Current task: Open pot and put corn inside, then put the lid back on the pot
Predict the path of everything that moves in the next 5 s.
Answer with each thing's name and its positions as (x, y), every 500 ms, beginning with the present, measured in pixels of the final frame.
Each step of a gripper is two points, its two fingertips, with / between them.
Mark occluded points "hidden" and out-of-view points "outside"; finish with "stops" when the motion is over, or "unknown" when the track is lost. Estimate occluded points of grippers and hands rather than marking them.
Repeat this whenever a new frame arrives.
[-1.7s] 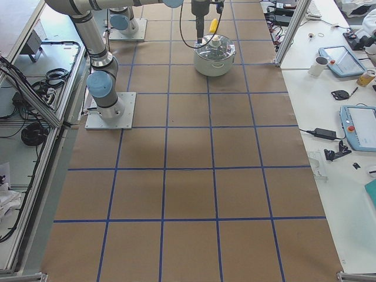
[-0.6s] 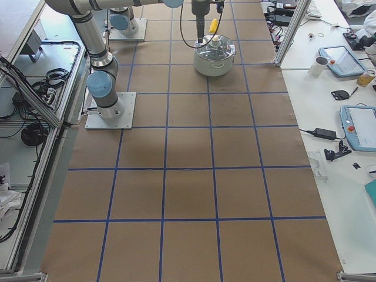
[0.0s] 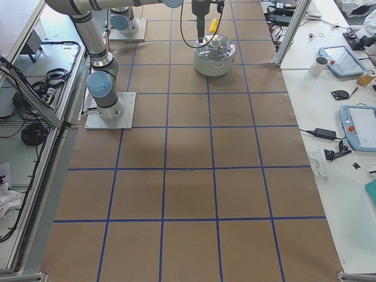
robot's left gripper: outside outside/(217, 4) (209, 8)/(221, 12) (213, 17)/(225, 20) (212, 21)/(224, 23) (210, 25)/(221, 26) (208, 28)/(219, 30) (207, 30)/(218, 32) (209, 31)/(216, 32) (210, 21)/(216, 22) (209, 7)/(214, 8)
robot's right gripper: (201, 33)/(201, 43) (201, 32)/(201, 43) (201, 32)/(201, 43) (202, 32)/(202, 43) (216, 30)/(217, 42) (220, 33)/(220, 43) (218, 38)/(218, 47) (218, 40)/(218, 48) (218, 43)/(218, 48) (219, 41)/(219, 46) (218, 31)/(219, 36)

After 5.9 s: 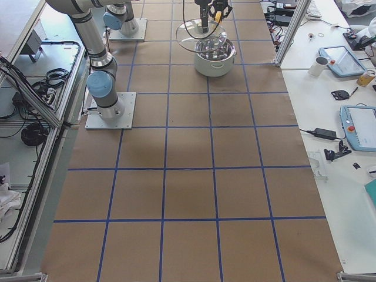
glass pot lid: (201, 35) (200, 35) (198, 36) (197, 36) (197, 36) (197, 36) (199, 38) (201, 39) (206, 39) (212, 37) (215, 39)
yellow corn cob: (218, 16) (219, 28) (220, 40) (220, 48) (219, 48) (217, 49) (216, 51) (215, 54) stops
robot's left gripper: (213, 26)/(219, 26) (217, 44)/(222, 44) (216, 50)/(222, 49) (218, 50)/(223, 50) (215, 50)/(221, 50) (213, 51)/(219, 51) (211, 47)/(225, 47) (208, 30)/(222, 32) (211, 6)/(223, 9) outside outside
robot's right gripper: (206, 27)/(206, 33) (202, 28)/(202, 34) (201, 28)/(202, 34) (201, 28)/(202, 34) (201, 28)/(202, 34) (201, 28)/(202, 34) (201, 28)/(201, 34) (203, 30)/(203, 36) (211, 32)/(212, 38) (216, 31)/(217, 36) (217, 32)/(218, 37)

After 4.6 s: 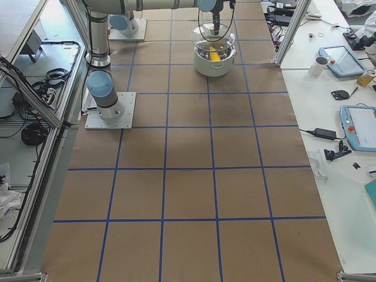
glass pot lid: (213, 37) (215, 40) (216, 42) (216, 44) (216, 45) stops
robot's right gripper: (216, 31)/(217, 36) (218, 34)/(218, 38) (219, 38)/(220, 43) (219, 40)/(219, 45) (218, 40)/(219, 45) stops

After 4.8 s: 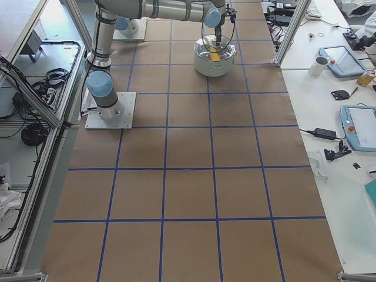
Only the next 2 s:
robot's right gripper: (218, 43)/(219, 48) (218, 42)/(219, 49) (218, 36)/(220, 46) (212, 23)/(212, 33) (201, 24)/(199, 34)

